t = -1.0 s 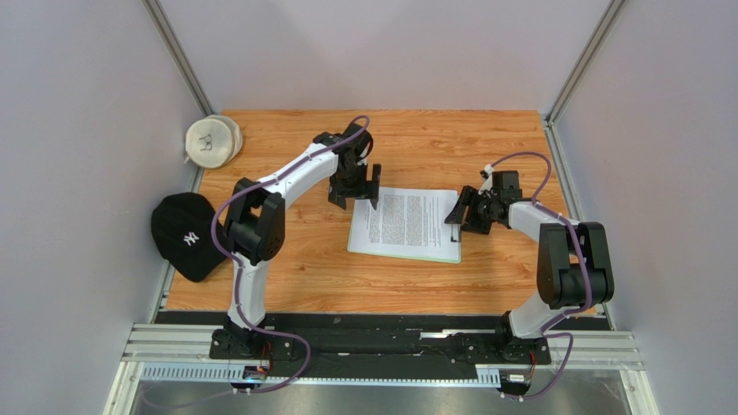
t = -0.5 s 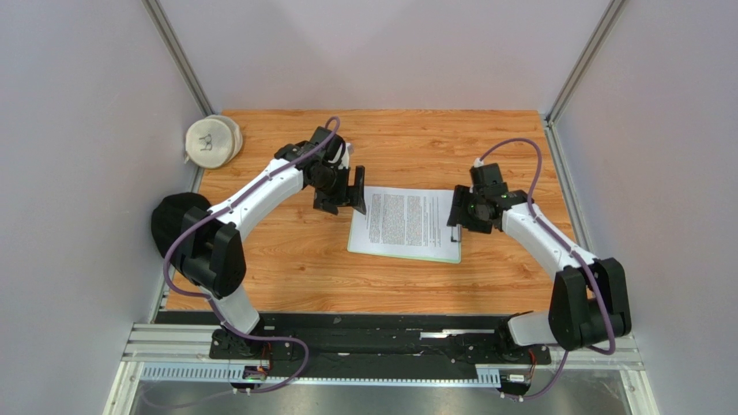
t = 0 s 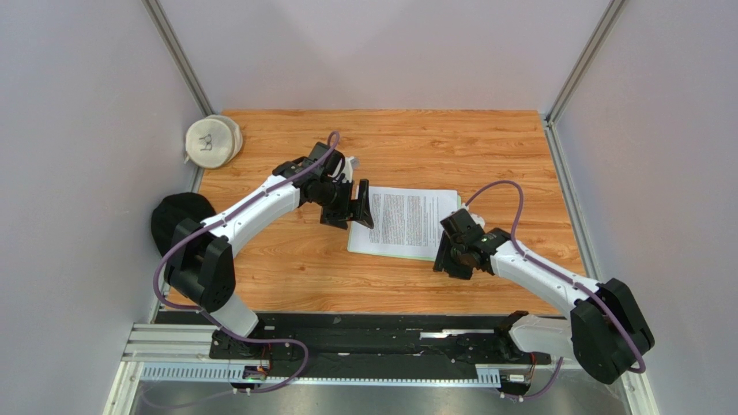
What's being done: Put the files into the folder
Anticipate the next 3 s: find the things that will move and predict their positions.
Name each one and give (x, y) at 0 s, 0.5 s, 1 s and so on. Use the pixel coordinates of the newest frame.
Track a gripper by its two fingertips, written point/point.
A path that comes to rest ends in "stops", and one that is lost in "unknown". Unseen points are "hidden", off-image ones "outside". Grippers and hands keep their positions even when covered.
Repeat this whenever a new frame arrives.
clipboard with printed sheets: (405, 225) (400, 213) (393, 194) (391, 189) (405, 188) (437, 178) (458, 169)
robot's left gripper: (347, 226)/(372, 225) (349, 215)/(375, 213) (357, 170)/(377, 163) (346, 186)/(367, 182) (359, 194)/(375, 188) (400, 189)/(413, 180) (416, 175)/(430, 162)
robot's right gripper: (435, 270)/(449, 274) (434, 251)/(447, 257) (447, 183)/(462, 189) (436, 208)/(452, 213) (433, 206)/(449, 212) (454, 194)/(468, 201) (474, 168)/(494, 176)

